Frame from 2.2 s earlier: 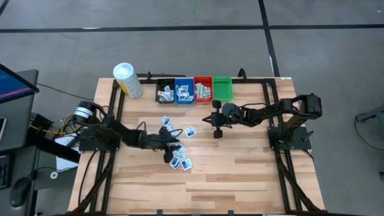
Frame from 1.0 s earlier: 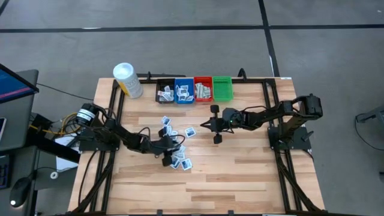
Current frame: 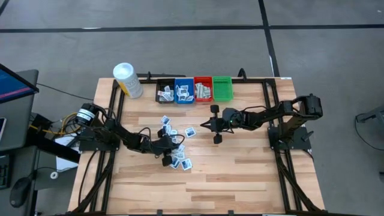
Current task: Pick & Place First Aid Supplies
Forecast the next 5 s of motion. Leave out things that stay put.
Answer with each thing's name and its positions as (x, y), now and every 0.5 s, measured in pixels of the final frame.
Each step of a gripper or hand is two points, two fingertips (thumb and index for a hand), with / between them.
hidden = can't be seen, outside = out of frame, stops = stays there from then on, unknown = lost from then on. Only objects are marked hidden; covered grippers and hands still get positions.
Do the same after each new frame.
blue and white wipe packet: (179, 148) (179, 149) (179, 149) (180, 148) (181, 147) (182, 143) (183, 138) (183, 116) (177, 87) (183, 85) (183, 86)
robot's left gripper: (178, 146)/(178, 147) (181, 146)/(181, 146) (181, 140)/(182, 142) (178, 141)/(179, 147) (179, 144)/(180, 148) (180, 145)/(180, 146) (183, 137)/(183, 138) (182, 116)/(182, 116) (176, 88)/(176, 88) (181, 84)/(181, 85) (181, 85)/(181, 86)
robot's right gripper: (200, 125)/(200, 125) (200, 125)/(200, 125) (202, 124)/(202, 124) (202, 124)/(202, 124) (202, 124)/(202, 124) (202, 124)/(202, 124) (202, 124)/(202, 124) (203, 118)/(203, 118) (205, 109)/(205, 109) stops

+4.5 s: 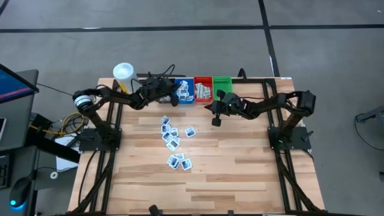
blue and white wipe packet: (183, 85) (183, 86) (184, 89) (183, 92) stops
robot's left gripper: (181, 84)/(181, 85) (181, 85)/(181, 86) (181, 85)/(181, 86) (180, 84)/(182, 87) (180, 84)/(182, 87) (186, 92)/(187, 96) (178, 99)/(179, 103) (172, 97)/(174, 101) (166, 89)/(168, 92) (165, 87)/(167, 90) (158, 79)/(160, 82)
robot's right gripper: (205, 107)/(205, 107) (205, 106)/(205, 106) (205, 106)/(205, 106) (205, 106)/(205, 106) (205, 107)/(205, 107) (209, 103)/(209, 103) (225, 93)/(225, 93) (221, 89)/(221, 89) (218, 77)/(218, 77) (215, 72)/(215, 72) (211, 69)/(211, 69)

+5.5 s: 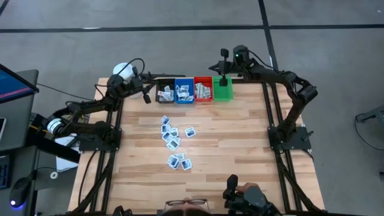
human hand: (238, 194)/(236, 188) (238, 195)/(236, 189) (238, 194)/(236, 188) (238, 195)/(235, 189) (236, 197)/(233, 191) (232, 203)/(229, 197) outside outside outside outside outside
robot's left gripper: (157, 77)/(159, 81) (157, 77)/(158, 80) (157, 77)/(159, 81) (158, 79)/(160, 82) (163, 83)/(164, 86) (173, 103)/(173, 107) (177, 115)/(176, 119) (174, 116)/(174, 119) (174, 117)/(174, 120) (172, 121)/(173, 125) (173, 123)/(173, 126)
robot's right gripper: (209, 68)/(209, 68) (209, 69)/(209, 69) (209, 70)/(209, 70) (209, 70)/(209, 70) (208, 71)/(208, 71) (203, 82)/(203, 82) (198, 111)/(198, 111) (200, 122)/(200, 122) (198, 125)/(198, 125) (195, 130)/(195, 130) (193, 130)/(193, 130)

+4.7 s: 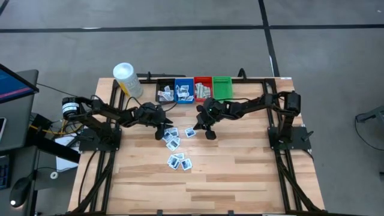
blue and white wipe packet: (190, 132) (190, 132) (190, 132) (190, 132) (189, 132) (189, 131) (192, 128) (195, 122) (205, 101) (219, 84) (220, 85)
robot's left gripper: (173, 123)/(173, 126) (173, 123)/(174, 126) (173, 123)/(174, 126) (174, 123)/(174, 126) (174, 123)/(174, 127) (174, 123)/(174, 126) (174, 123)/(174, 126) (174, 123)/(174, 126) (174, 123)/(174, 126) (174, 112)/(174, 116) (170, 101)/(171, 105)
robot's right gripper: (194, 129)/(194, 129) (192, 131)/(192, 131) (192, 131)/(191, 127) (192, 129)/(191, 125) (190, 129)/(189, 125) (191, 130)/(190, 126) (195, 125)/(195, 125) (194, 121)/(194, 121) (206, 97)/(206, 97) (223, 81)/(223, 81) (222, 83)/(224, 80)

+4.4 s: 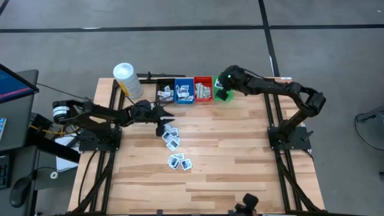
blue and white wipe packet: (166, 121) (166, 121) (166, 121) (166, 121) (166, 120) (167, 120) (171, 120) (179, 109) stops
robot's left gripper: (174, 116)/(175, 120) (170, 102)/(171, 106) (169, 103)/(170, 107) (164, 110)/(165, 114) (164, 118)/(165, 121) (165, 121)/(165, 122) (169, 119)/(169, 120) (177, 108)/(177, 109) (178, 107)/(178, 108) (178, 107)/(178, 108) (176, 102)/(177, 106)
robot's right gripper: (222, 81)/(222, 81) (223, 82)/(224, 79) (204, 100)/(205, 96) (197, 119)/(196, 115) (195, 123)/(195, 119) (195, 124)/(194, 119) (194, 123)/(194, 119) (185, 115)/(186, 111) (180, 109)/(181, 106) stops

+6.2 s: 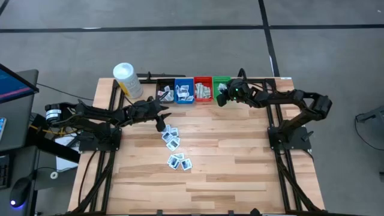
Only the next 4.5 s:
robot's left gripper: (169, 108)/(171, 113) (168, 110)/(170, 115) (162, 115)/(164, 120) (161, 122)/(162, 127) (162, 123)/(163, 128) (166, 124)/(167, 126) (169, 124)/(169, 124) (169, 123)/(170, 124) (167, 120)/(168, 125) (167, 124)/(167, 124)
robot's right gripper: (221, 91)/(221, 91) (219, 93)/(222, 91) (218, 90)/(222, 87) (217, 92)/(220, 88) (214, 95)/(217, 92) (212, 98)/(215, 95) stops

